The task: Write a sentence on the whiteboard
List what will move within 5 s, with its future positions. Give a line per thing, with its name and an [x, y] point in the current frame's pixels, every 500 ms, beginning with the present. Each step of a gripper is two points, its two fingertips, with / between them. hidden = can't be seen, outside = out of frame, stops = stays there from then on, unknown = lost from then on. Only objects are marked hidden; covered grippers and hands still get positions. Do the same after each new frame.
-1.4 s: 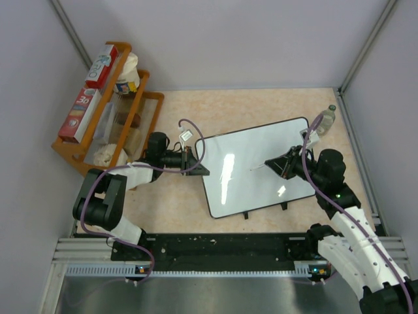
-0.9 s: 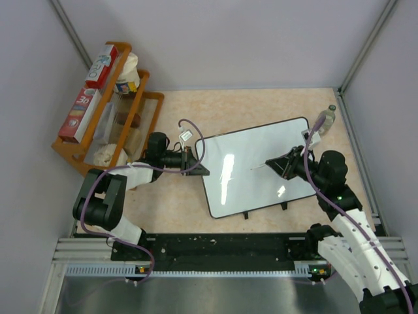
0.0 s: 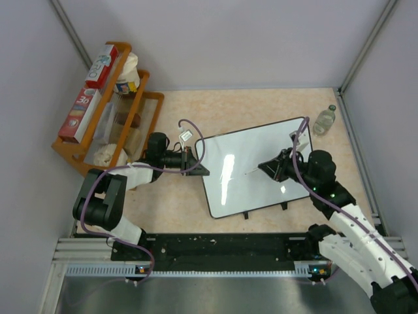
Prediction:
white marker pen: [259, 167] [248, 157] [238, 146] [227, 136] [226, 135] [226, 135] [226, 137] [227, 141] [228, 146] [228, 143] [226, 135]
robot's right gripper: [259, 164]/[260, 164] [247, 155]/[248, 154] [234, 140]/[235, 139] [226, 134]/[227, 133] [225, 133]/[226, 133] [225, 133]/[227, 132] [226, 135]/[227, 135] [226, 140]/[227, 139] [228, 144]/[229, 144] [229, 144]/[230, 143] [226, 131]/[227, 130]

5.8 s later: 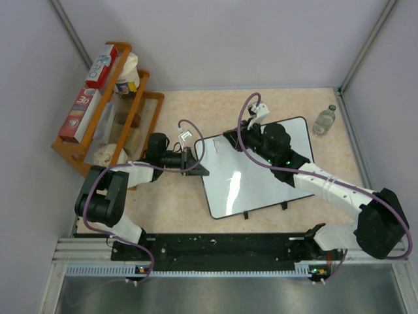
white marker pen: [224, 134] [227, 133] [229, 137] [227, 139] [227, 140] [230, 141] [230, 144] [229, 147] [230, 143] [233, 137] [233, 137]
robot's right gripper: [224, 133]/[225, 132] [227, 131]/[228, 130] [229, 135]/[230, 135] [227, 138]/[228, 138] [226, 139]/[228, 138] [230, 139]/[231, 139] [231, 142]/[232, 141] [229, 146]/[230, 145] [232, 144]/[233, 144] [234, 134]/[235, 134] [233, 136]/[234, 135]

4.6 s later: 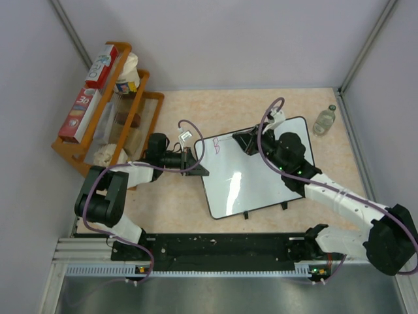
white marker pen: [233, 136] [233, 138] [233, 140] [234, 144] [234, 145] [234, 144] [234, 140] [236, 139] stops
robot's right gripper: [234, 134]/[235, 133] [233, 136]/[234, 135] [233, 137]/[235, 136] [235, 142]/[236, 142] [234, 143]/[236, 143] [235, 142]/[236, 141] [235, 137]/[236, 136] [236, 136]/[237, 136] [238, 138]/[239, 138] stops

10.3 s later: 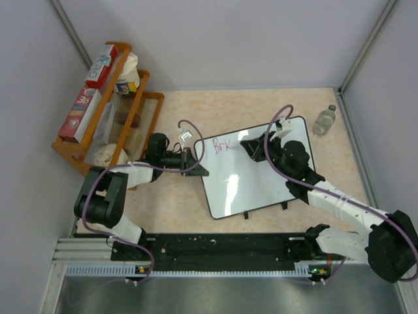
white marker pen: [241, 143] [242, 143] [244, 142] [244, 139] [245, 143] [245, 147] [243, 149] [242, 145] [245, 130] [243, 131] [243, 135]
robot's right gripper: [242, 141]/[244, 141] [244, 142]/[245, 142] [245, 140]/[247, 140] [246, 137]/[247, 137] [246, 141]/[247, 141] [247, 146]/[248, 146] [244, 148]/[245, 148] [243, 143]/[244, 143] [247, 127]/[248, 127] [244, 128]/[246, 128] [245, 133]/[246, 133]

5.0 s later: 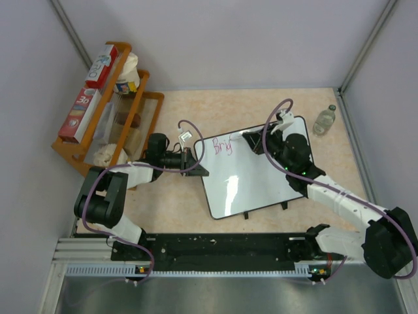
white marker pen: [243, 135] [245, 140] [245, 141] [245, 139] [245, 136] [248, 139] [249, 141] [252, 139] [250, 136] stops
robot's right gripper: [244, 133]/[246, 133] [246, 139]/[247, 139] [246, 140]/[248, 140] [246, 137]/[247, 137] [247, 134]/[249, 134] [249, 137]/[251, 137] [250, 141]/[251, 141] [254, 137]/[255, 137] [251, 134]/[252, 134] [251, 134]/[252, 134] [256, 132]/[257, 132]

